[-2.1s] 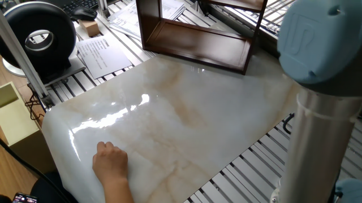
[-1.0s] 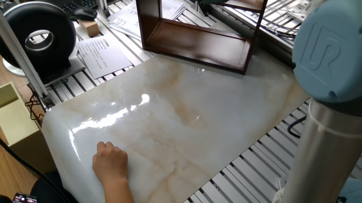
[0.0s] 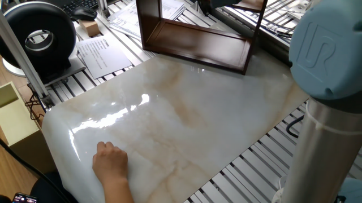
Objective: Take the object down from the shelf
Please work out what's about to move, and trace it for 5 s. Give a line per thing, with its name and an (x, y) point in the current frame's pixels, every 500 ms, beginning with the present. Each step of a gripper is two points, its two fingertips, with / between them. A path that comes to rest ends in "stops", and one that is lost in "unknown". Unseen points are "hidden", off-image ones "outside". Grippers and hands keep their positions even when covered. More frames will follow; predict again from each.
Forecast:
gray and white box with red button: (224, 1) (210, 2) (202, 9) (190, 22) (178, 35) (170, 47) (165, 58) (161, 69) (161, 74) (159, 81) (156, 83)
black robot gripper: outside outside outside outside outside (153, 43)/(169, 30) (149, 56)/(165, 43) (144, 69)/(160, 55) (145, 74)/(161, 60) (144, 80)/(159, 67) (141, 82)/(156, 69)

